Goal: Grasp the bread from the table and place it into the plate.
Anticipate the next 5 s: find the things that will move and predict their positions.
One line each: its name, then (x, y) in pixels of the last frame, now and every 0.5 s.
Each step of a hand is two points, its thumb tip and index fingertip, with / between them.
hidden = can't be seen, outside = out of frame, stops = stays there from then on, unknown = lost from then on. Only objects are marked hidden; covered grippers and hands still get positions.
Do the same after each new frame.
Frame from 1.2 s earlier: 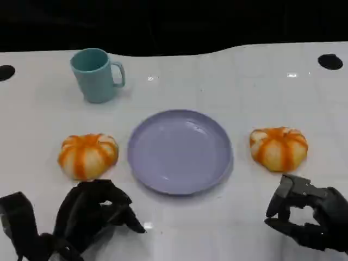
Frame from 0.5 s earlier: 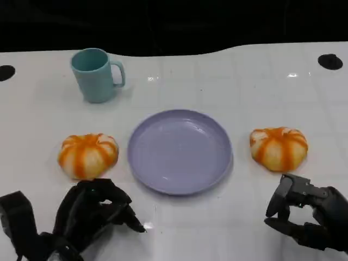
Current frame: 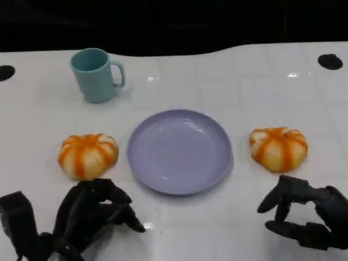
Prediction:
orange-striped round bread: (279, 149) (279, 149) (279, 149) (279, 149) (279, 149) (278, 147) (278, 146) (259, 132) (221, 123) (197, 134) (180, 142)
left black robot hand: (145, 231)/(131, 201) (146, 231)/(133, 201) (148, 230)/(134, 201) (148, 230)/(135, 201) (148, 231)/(135, 201) (148, 231)/(135, 202) (149, 230)/(135, 201) (150, 232)/(136, 202) stops
right black robot hand: (265, 224)/(258, 211) (273, 206)/(256, 176) (281, 188)/(253, 141) (278, 183)/(251, 137) (277, 181)/(251, 138) (270, 173)/(249, 133) (268, 169)/(252, 143) (248, 159)/(236, 133) (212, 150)/(198, 126) (194, 163)/(173, 136) (180, 167)/(156, 131)

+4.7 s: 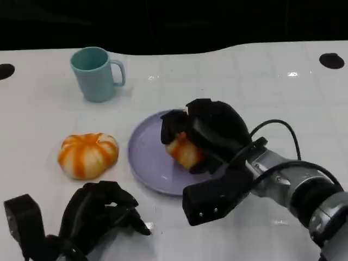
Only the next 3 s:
orange-striped round bread: (190, 141) (174, 143) (177, 158) stops
right black robot hand: (190, 171)/(165, 142) (173, 164)/(151, 123) (173, 159)/(152, 112) (204, 171)/(182, 127) (242, 196)/(229, 178) (267, 220)/(266, 214) (273, 225)/(276, 221)

